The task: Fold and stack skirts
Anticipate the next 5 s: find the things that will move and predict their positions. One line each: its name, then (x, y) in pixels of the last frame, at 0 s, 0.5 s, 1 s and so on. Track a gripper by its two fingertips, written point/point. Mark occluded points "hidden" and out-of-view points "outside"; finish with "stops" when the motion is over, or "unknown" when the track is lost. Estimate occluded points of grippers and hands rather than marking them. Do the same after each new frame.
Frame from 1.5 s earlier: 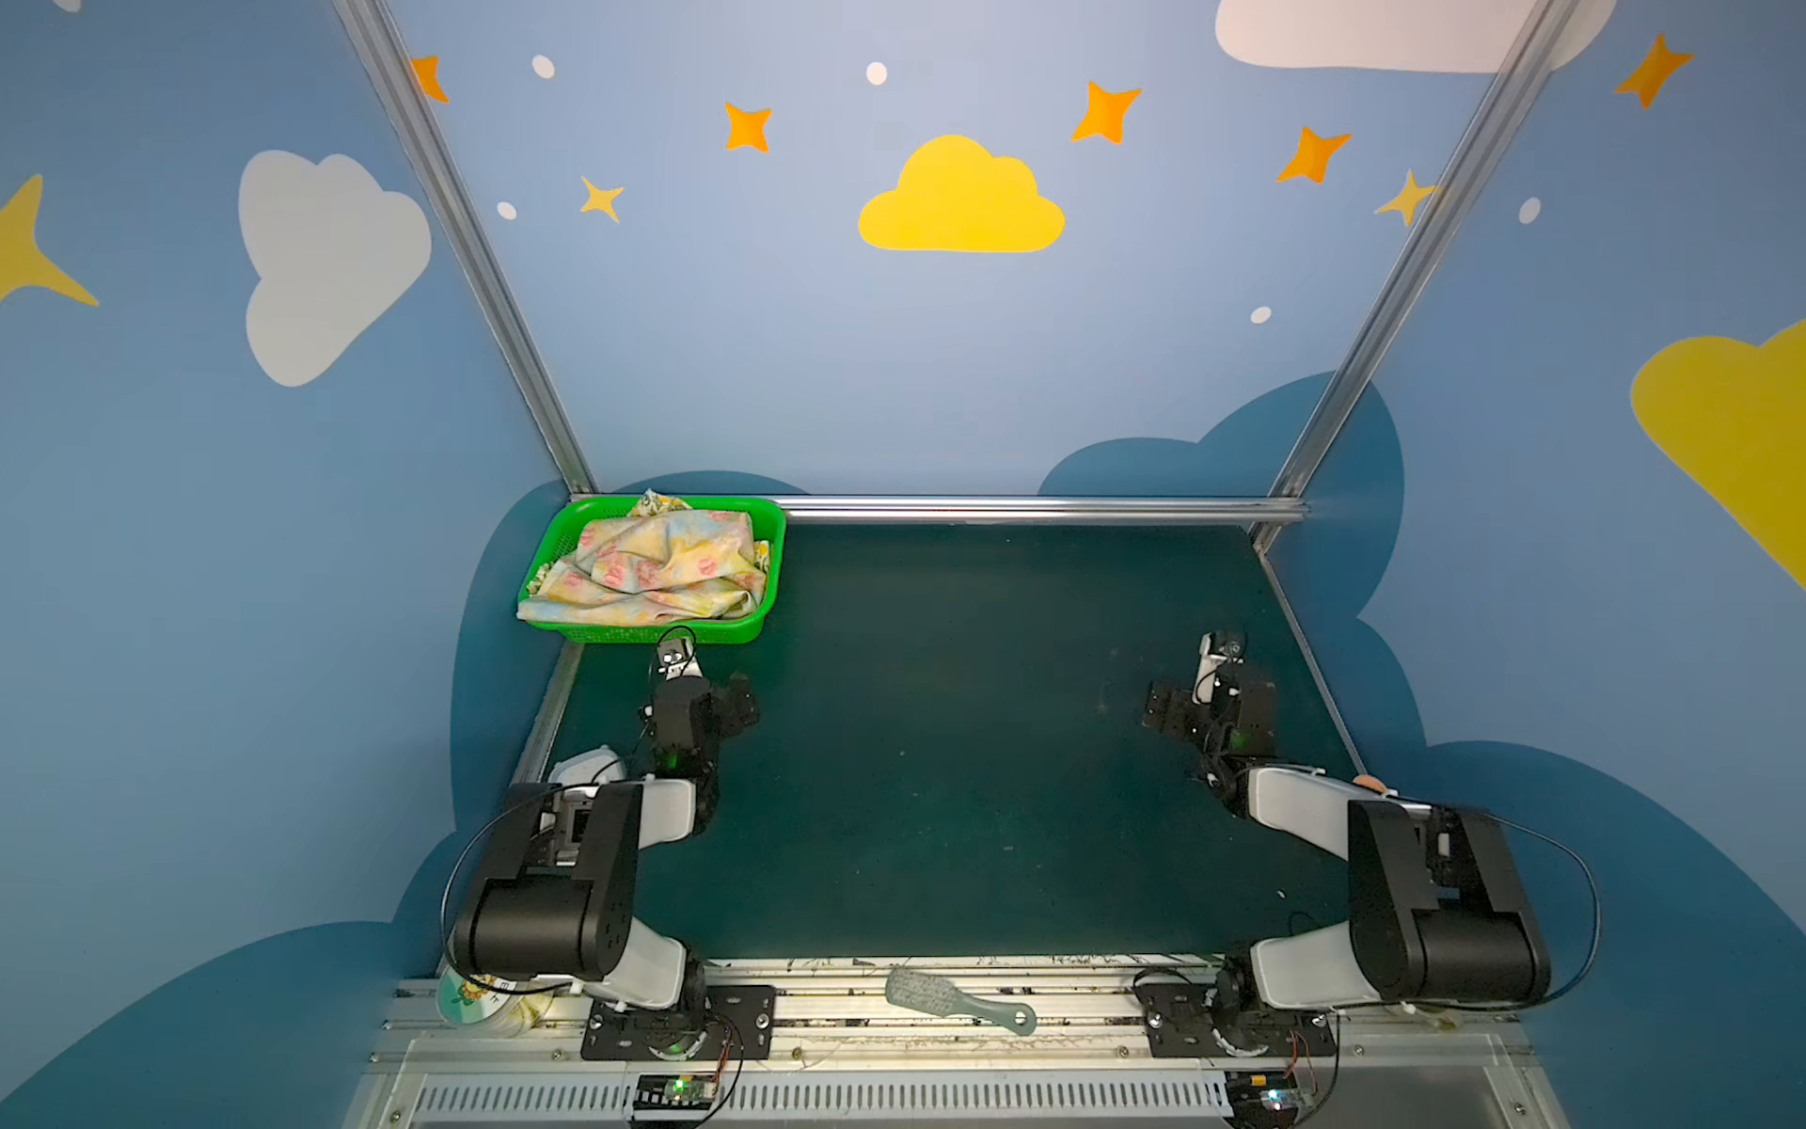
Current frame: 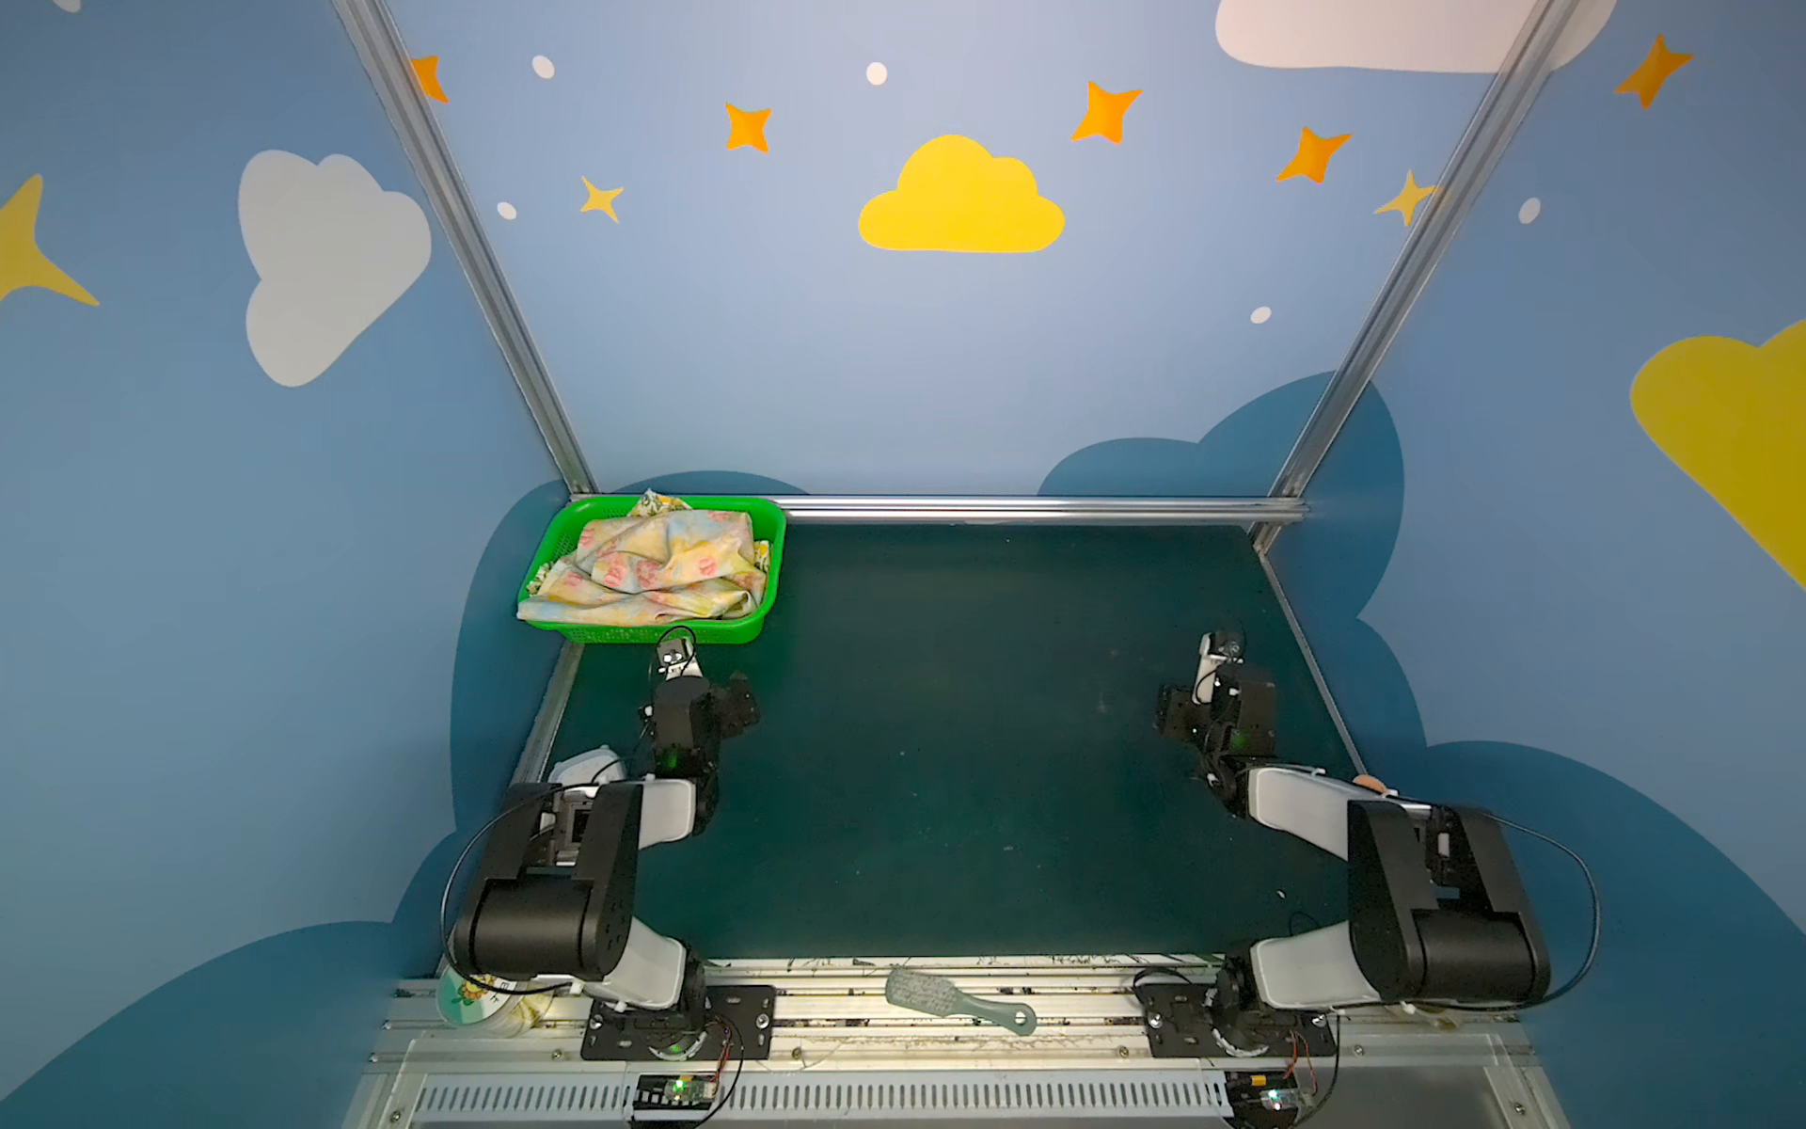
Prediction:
pastel floral skirt: (649, 567) (649, 567) (649, 567) (649, 567) (649, 567) (667, 550) (696, 520) (774, 532) (883, 573) (982, 660) (951, 686)
robot's left gripper: (673, 693)/(738, 676) (672, 682)/(731, 667) (636, 570)/(691, 538) (651, 573)/(692, 551) (662, 570)/(677, 563) (664, 527)/(664, 527) (699, 399)/(700, 398) (745, 322)/(745, 322) (905, 410)/(906, 410) (959, 554)/(959, 554) (836, 691)/(849, 688)
robot's right gripper: (1163, 687)/(1209, 695) (1151, 684)/(1217, 693) (1093, 609)/(1157, 611) (1054, 601)/(1110, 603) (1056, 601)/(1111, 605) (1056, 602)/(1109, 605) (1071, 592)/(1126, 593) (1082, 580)/(1140, 579) (1102, 598)/(1161, 596) (1091, 662)/(1147, 660) (1029, 731)/(1080, 724)

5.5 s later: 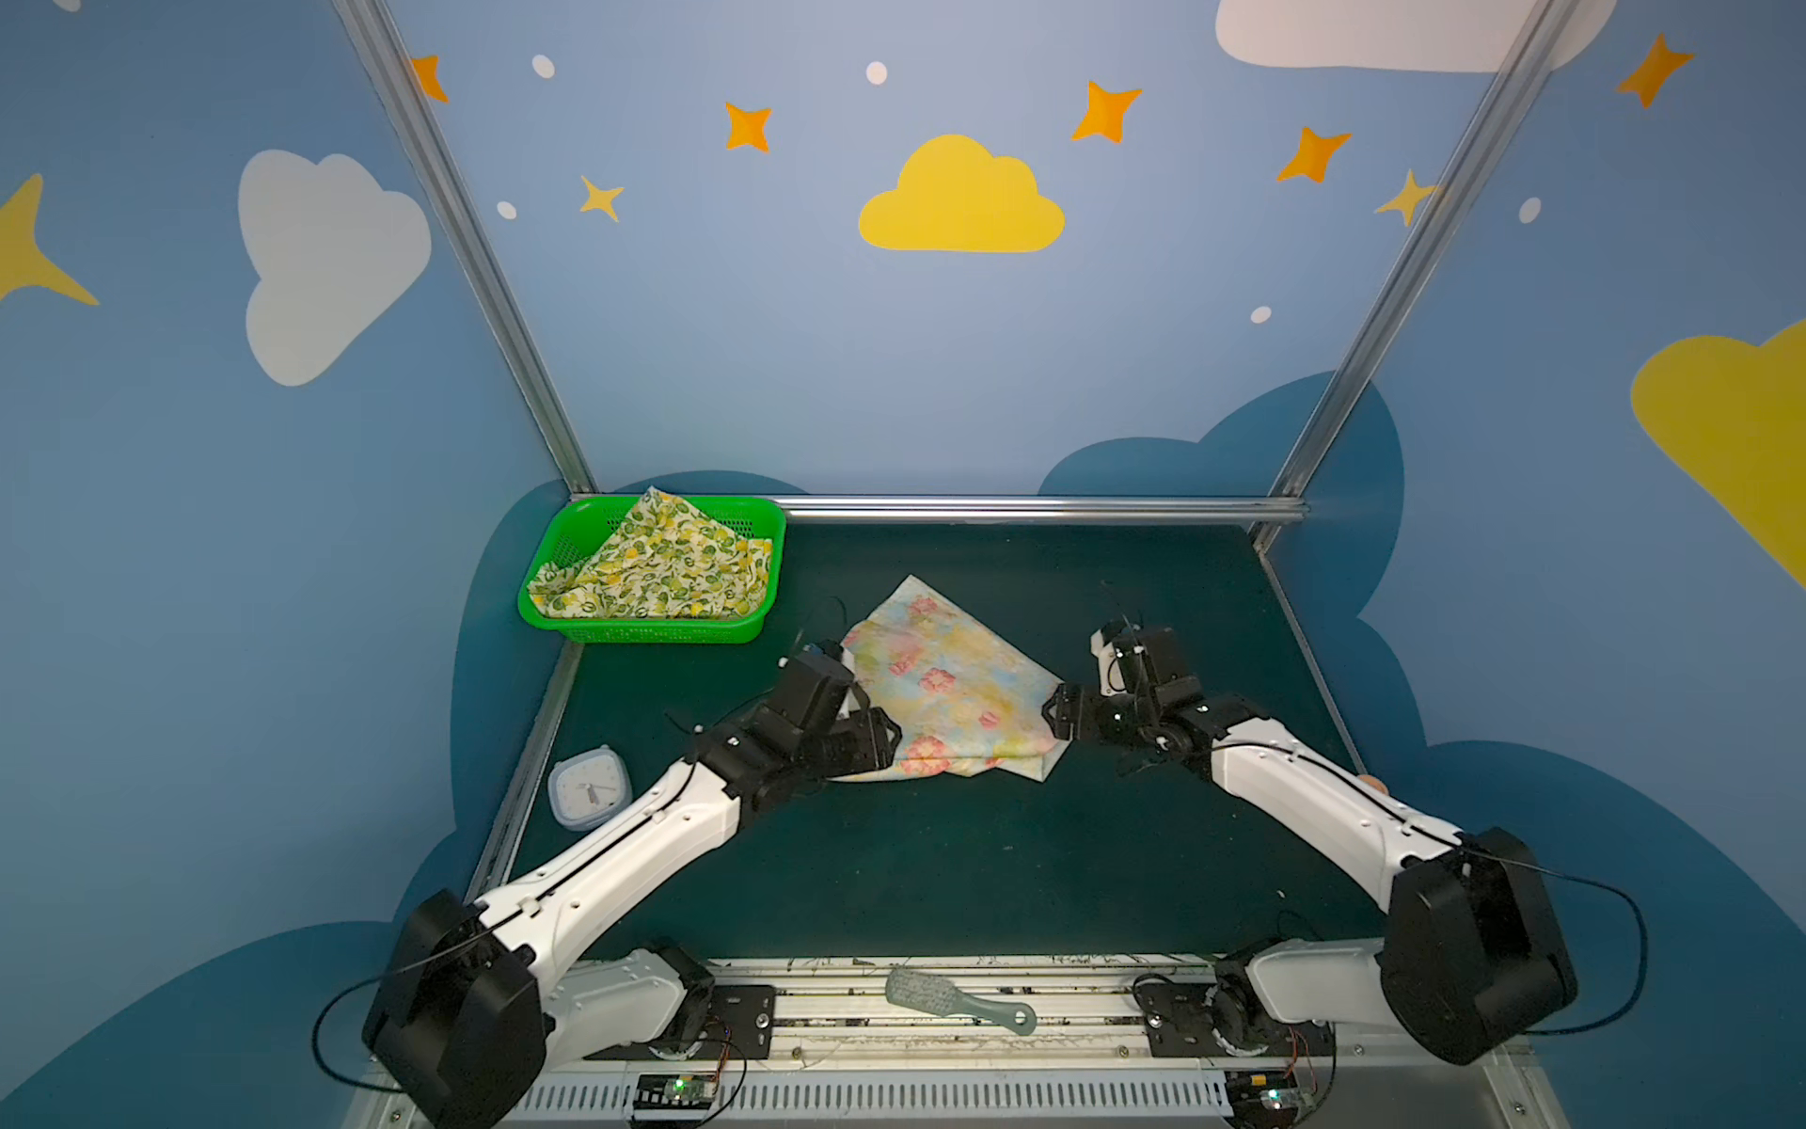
pastel floral skirt: (945, 692) (937, 692) (937, 692) (937, 692) (936, 691) (933, 688) (961, 693) (1005, 712) (1007, 734) stops
robot's left gripper: (866, 743)/(902, 736) (931, 775)/(973, 772) (880, 748)/(917, 741) (875, 740)/(911, 736) (875, 738)/(912, 734) (874, 735)/(911, 731) (878, 728)/(913, 724) (958, 769)/(998, 773) (1024, 767)/(1063, 775) (1021, 738)/(1061, 746) (1020, 750)/(1062, 759)
robot's right gripper: (1046, 710)/(1097, 718) (1084, 710)/(1125, 731) (1069, 708)/(1096, 725) (1086, 723)/(1114, 740) (1086, 717)/(1113, 732) (1070, 691)/(1084, 698) (1074, 668)/(1074, 668) (1096, 669)/(1097, 669) (1097, 645)/(1098, 646) stops

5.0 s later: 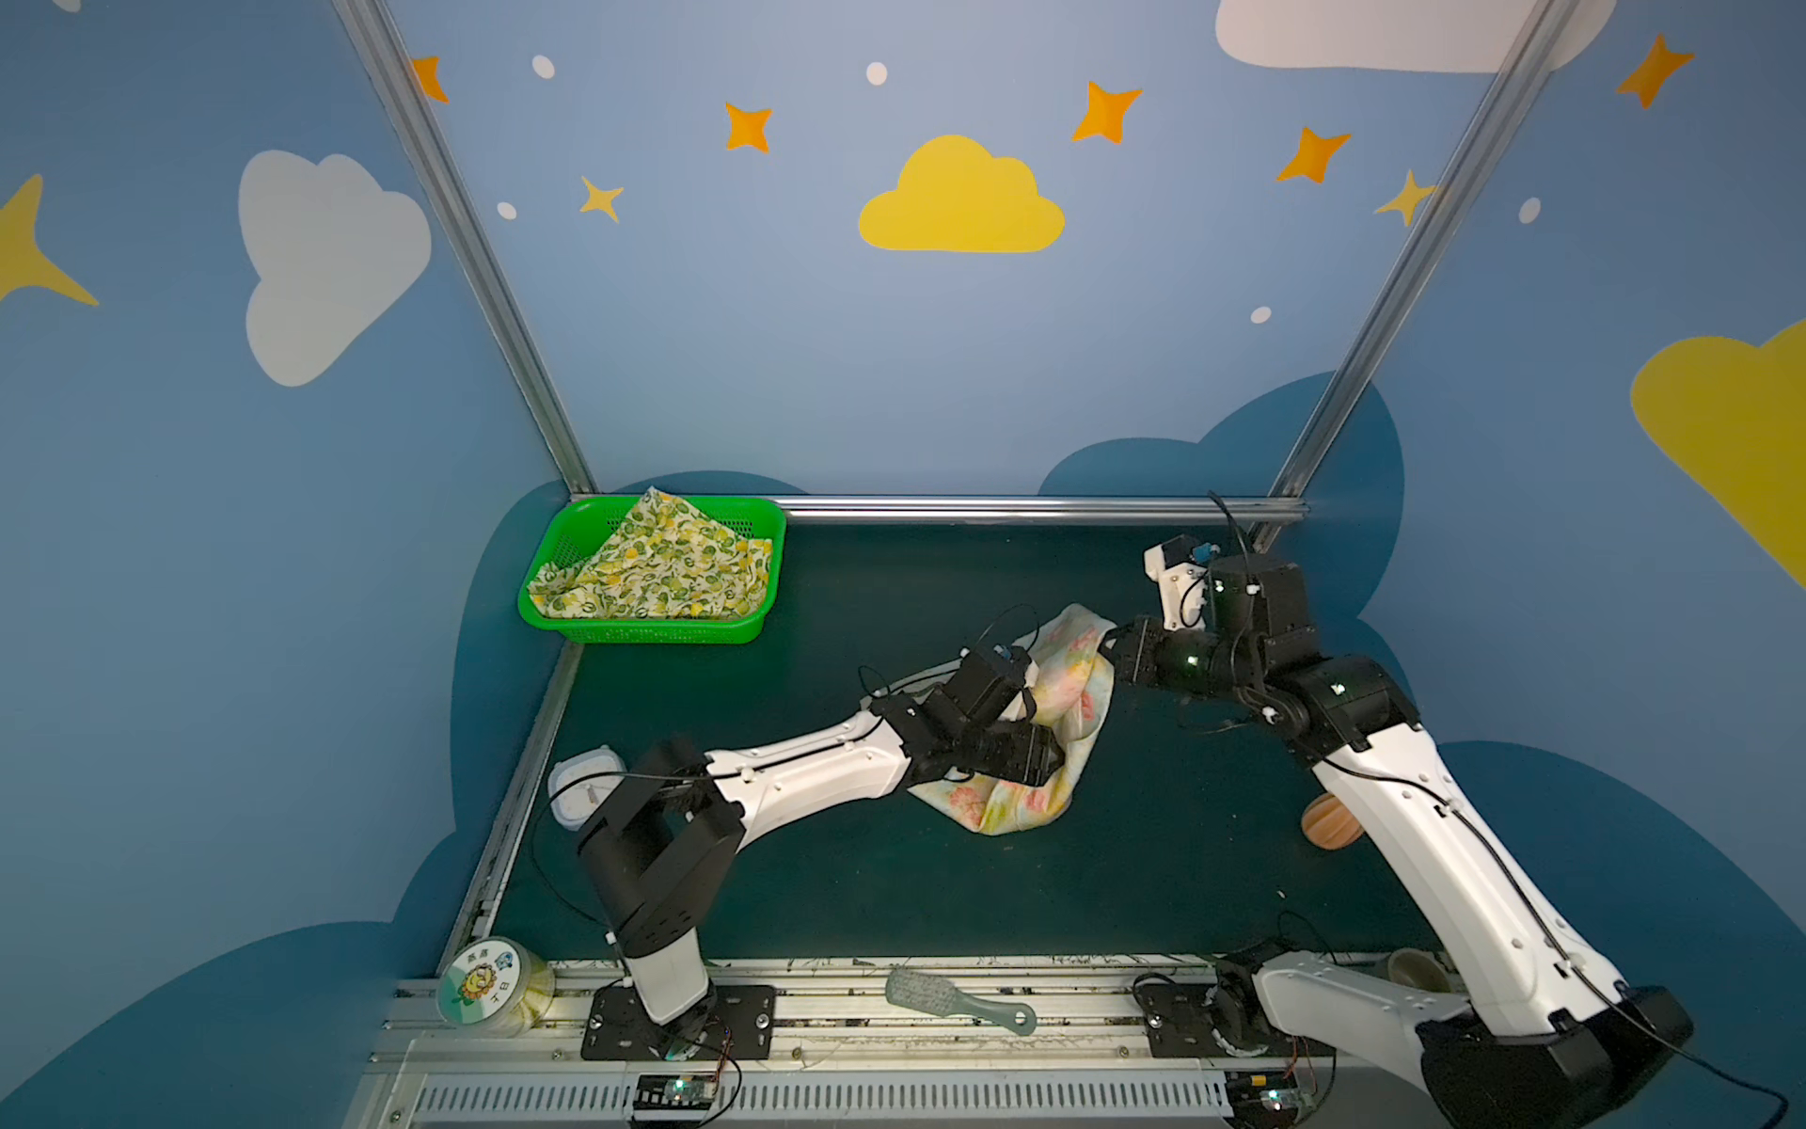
pastel floral skirt: (1007, 731) (1010, 733) (1015, 734) (993, 695) (993, 603) (979, 624) (972, 675) (978, 689) (973, 697) stops
robot's left gripper: (1020, 750)/(1062, 759) (1017, 760)/(1061, 768) (1031, 736)/(1071, 745) (985, 666)/(985, 666) (955, 503)/(955, 503) (959, 643)/(960, 643) (921, 783)/(961, 786) (922, 735)/(956, 735) (920, 792)/(950, 790) (908, 805)/(939, 802) (903, 800)/(934, 797)
robot's right gripper: (1095, 641)/(1096, 641) (1101, 632)/(1102, 632) (1096, 629)/(1096, 630) (1103, 628)/(1104, 628) (1095, 487)/(1096, 487) (1086, 609)/(1087, 610) (1077, 761)/(1085, 763) (1073, 763)/(1095, 767) (1002, 725)/(1038, 722) (983, 736)/(987, 735) (969, 738)/(1001, 730)

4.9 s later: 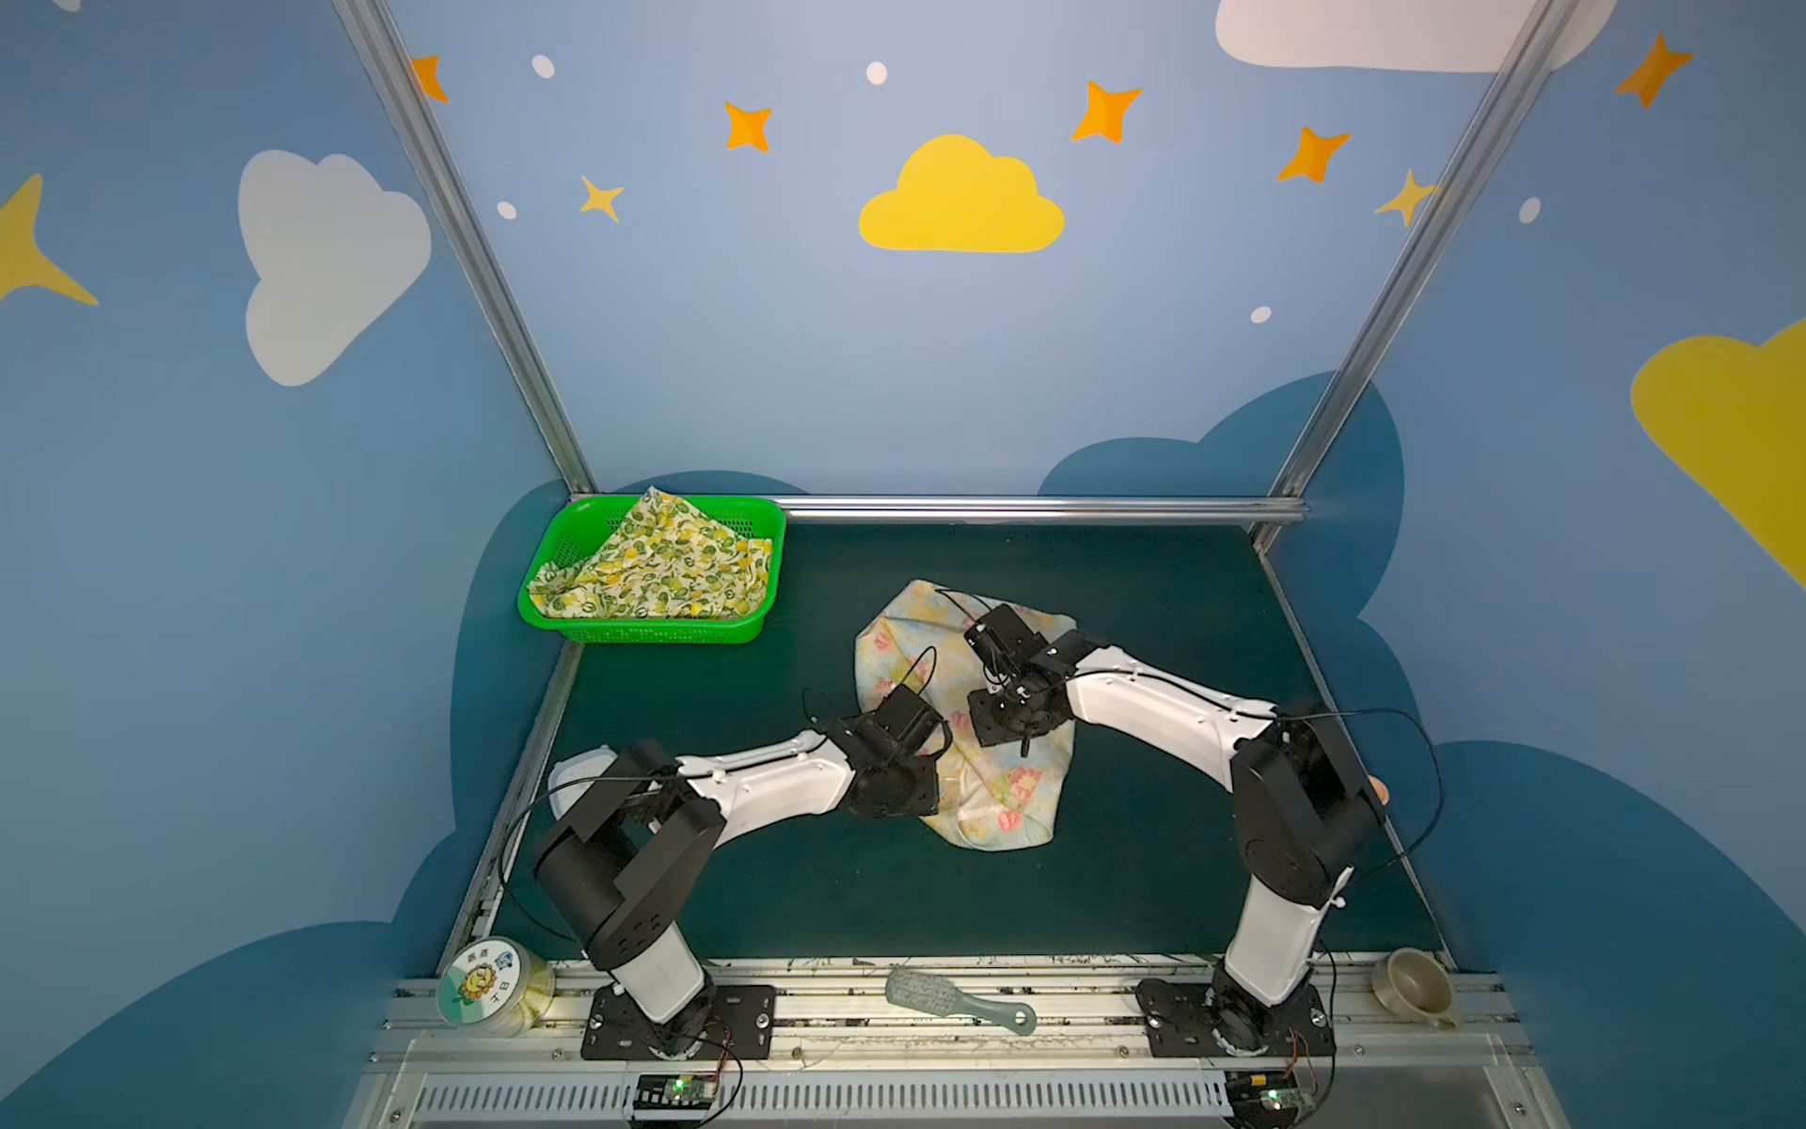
robot's left gripper: (905, 802)/(936, 799) (895, 796)/(925, 792) (894, 794)/(924, 790) (944, 735)/(985, 736) (938, 757)/(972, 764) (939, 754)/(971, 762) (942, 754)/(945, 755) (927, 744)/(927, 744) (882, 739)/(883, 739) (877, 727)/(877, 727) (871, 721)/(871, 721)
robot's right gripper: (976, 733)/(1005, 727) (969, 758)/(979, 756) (995, 726)/(995, 726) (1046, 733)/(1046, 733) (1055, 726)/(1056, 726) (1056, 722)/(1056, 722) (1057, 721)/(1057, 721) (1072, 727)/(1073, 727) (1089, 754)/(1103, 762) (1072, 787)/(1100, 792) (1080, 811)/(1109, 812)

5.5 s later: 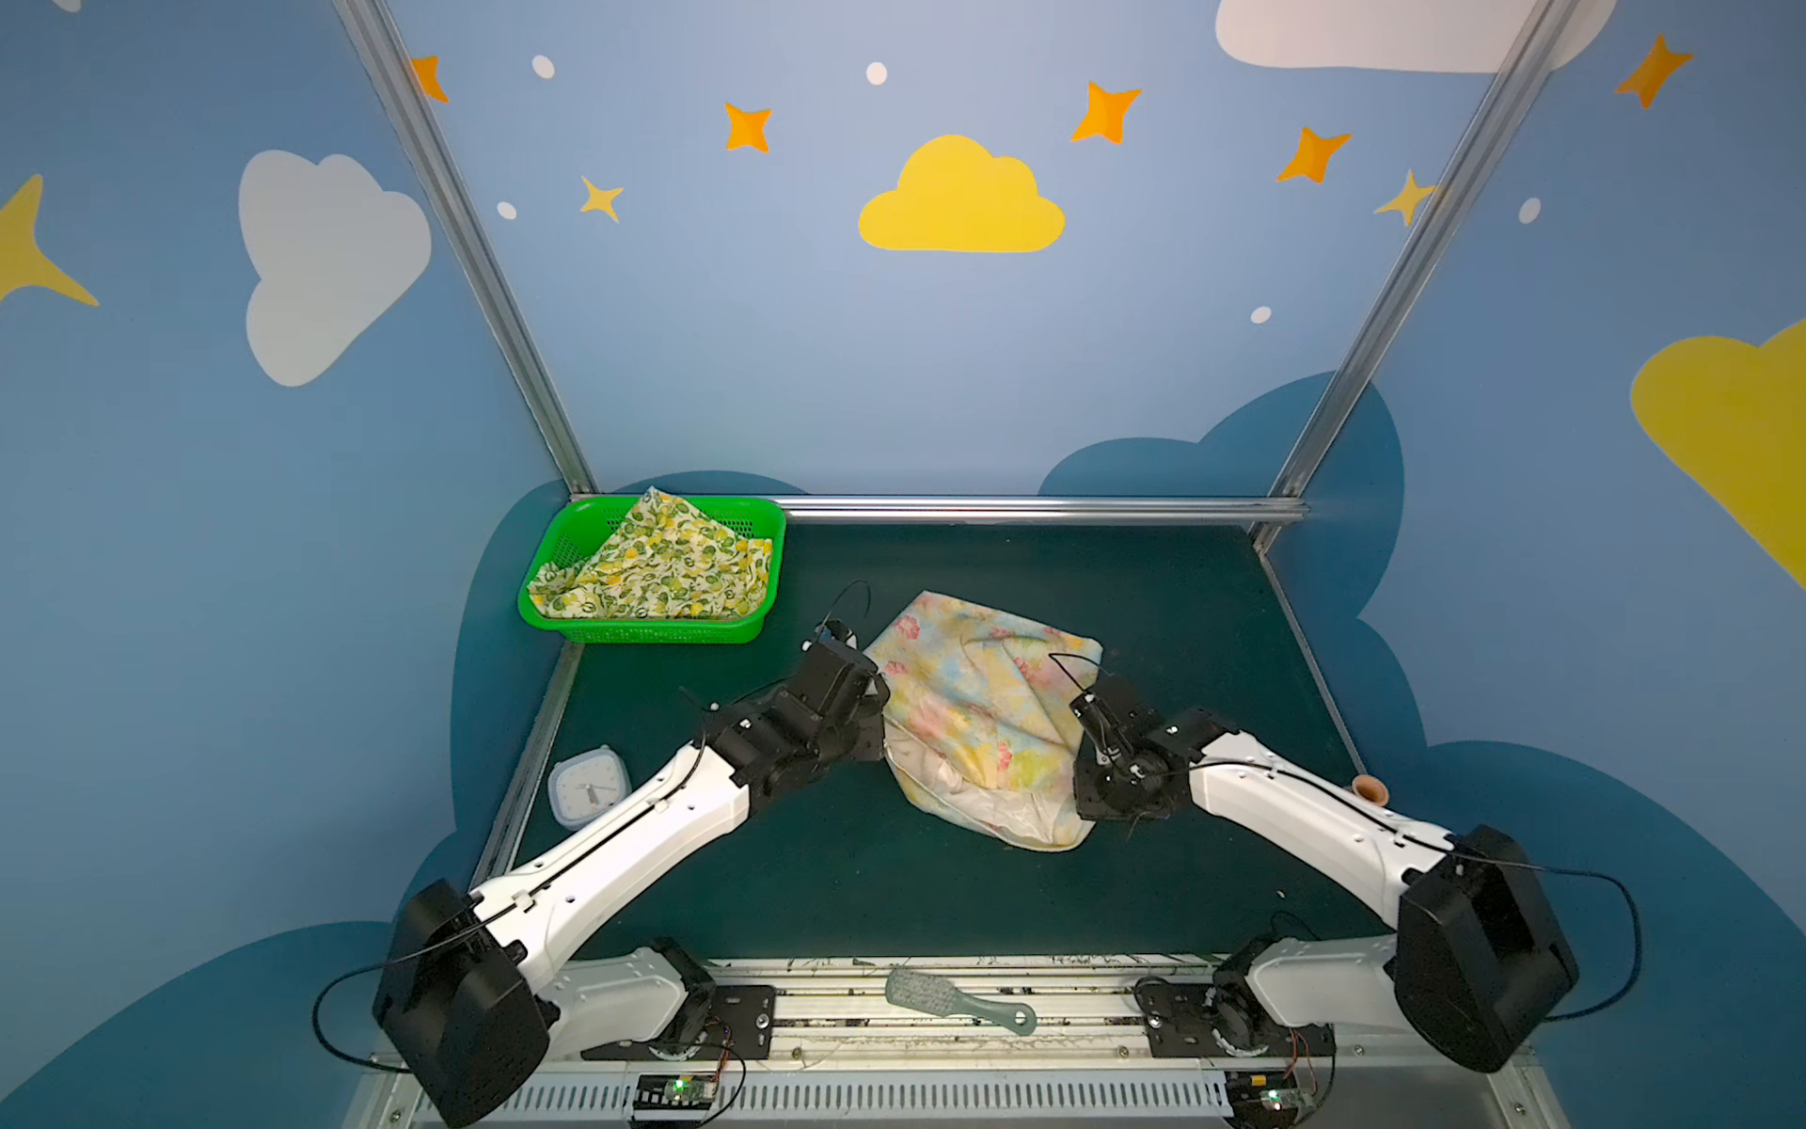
pastel floral skirt: (988, 717) (993, 690) (998, 663) (1069, 737) (1082, 752) (1080, 750) (1079, 749) (1069, 744) stops
robot's left gripper: (865, 718)/(865, 718) (851, 702)/(851, 702) (795, 555)/(796, 555) (808, 563)/(834, 555) (947, 744)/(991, 743) (1016, 778)/(1061, 783) (984, 743)/(1016, 739) (977, 685)/(1005, 679) (937, 686)/(977, 683) (966, 848)/(1013, 851) (1006, 865)/(1045, 859)
robot's right gripper: (1083, 803)/(1112, 804) (1077, 756)/(1077, 756) (1163, 615)/(1164, 616) (1159, 617)/(1159, 617) (1136, 610)/(1136, 610) (1128, 594)/(1129, 594) (1140, 605)/(1140, 606) (1127, 627)/(1128, 627) (1112, 648)/(1113, 648) stops

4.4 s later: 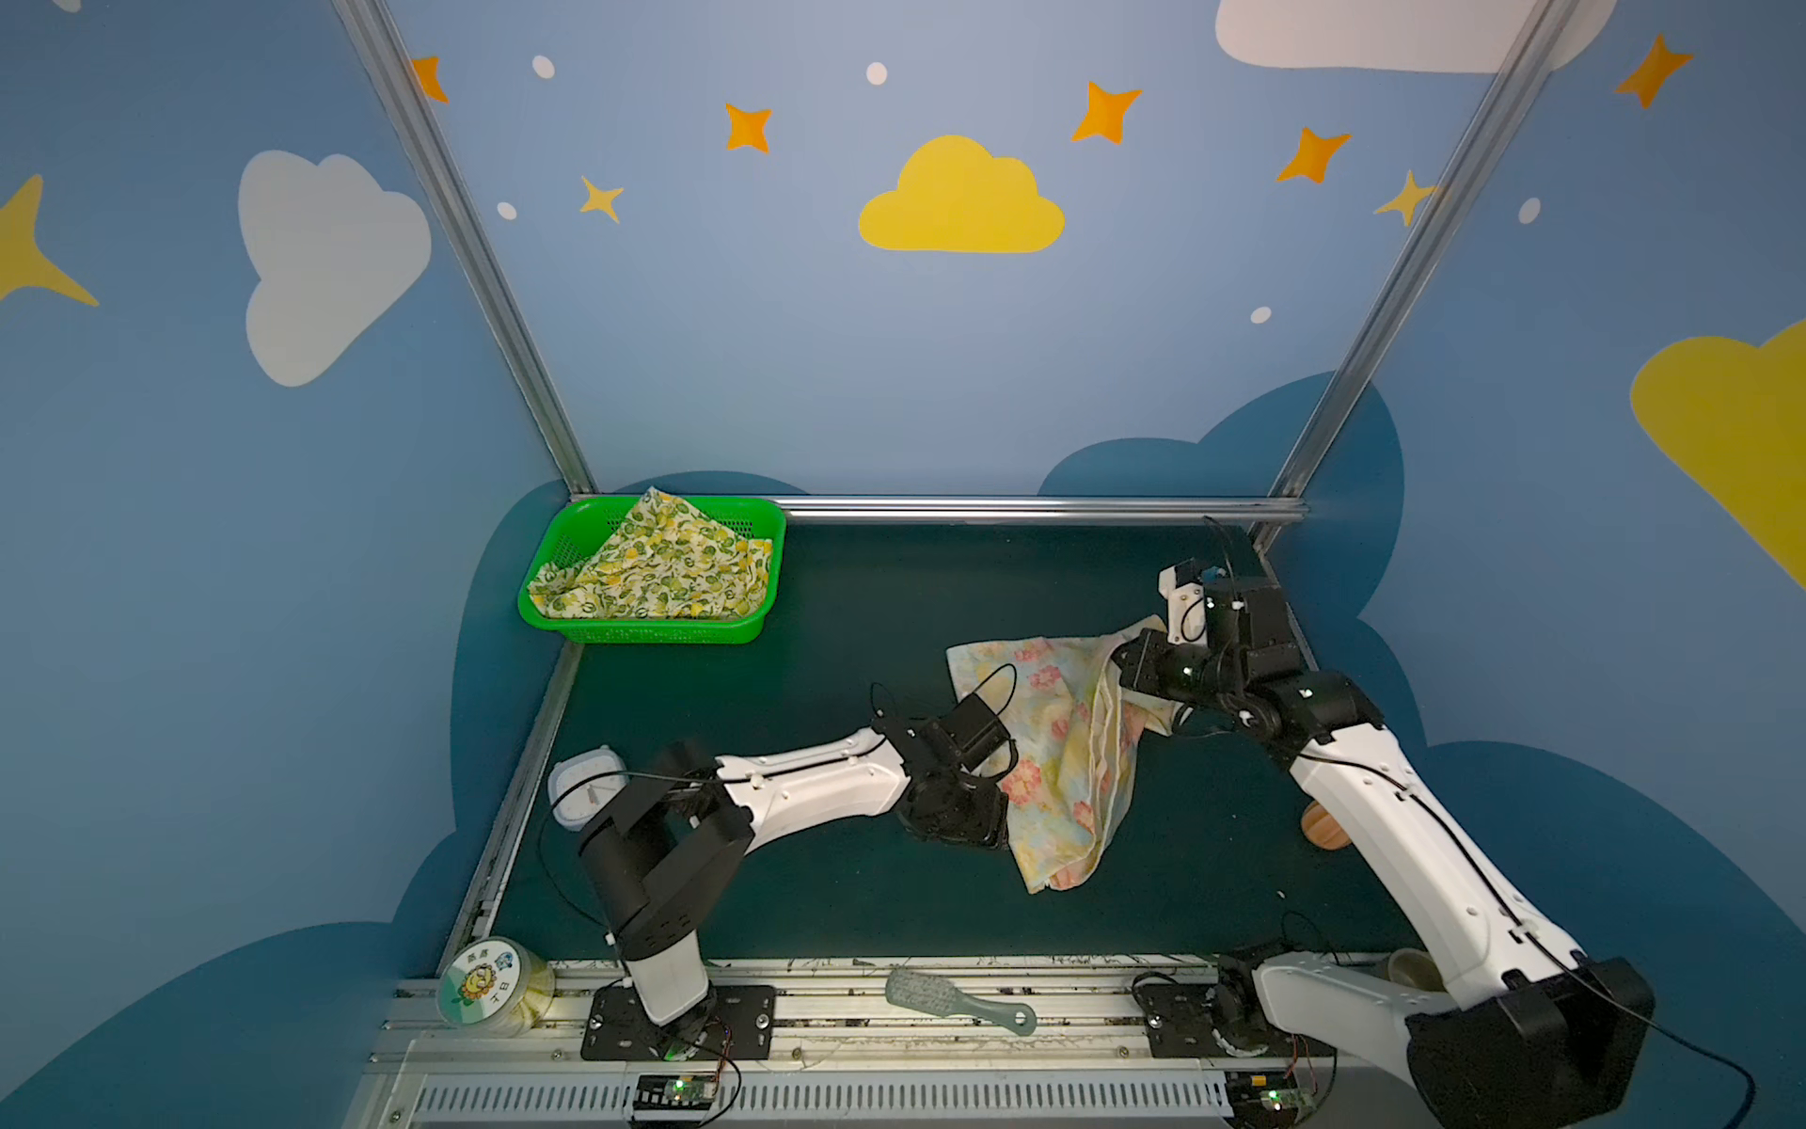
pastel floral skirt: (1058, 745) (1058, 745) (1058, 729) (1047, 689) (971, 663) (1001, 581) (1008, 644) (1005, 710) stops
robot's left gripper: (959, 835)/(1005, 840) (1000, 864)/(1041, 859) (1031, 866)/(1033, 866) (942, 688)/(943, 687) (864, 596)/(864, 596) (890, 465)/(890, 465) (897, 696)/(898, 696) (854, 796)/(891, 788) (866, 791)/(901, 782) (851, 800)/(888, 792) (852, 804)/(883, 790)
robot's right gripper: (1116, 652)/(1116, 652) (1123, 655)/(1123, 655) (1128, 658)/(1129, 658) (1149, 657)/(1149, 657) (1143, 626)/(1143, 626) (1164, 509)/(1164, 509) (1134, 708)/(1134, 708) (1121, 777)/(1146, 787) (1099, 770)/(1114, 775) (1107, 820)/(1119, 824) (1122, 793)/(1149, 806)

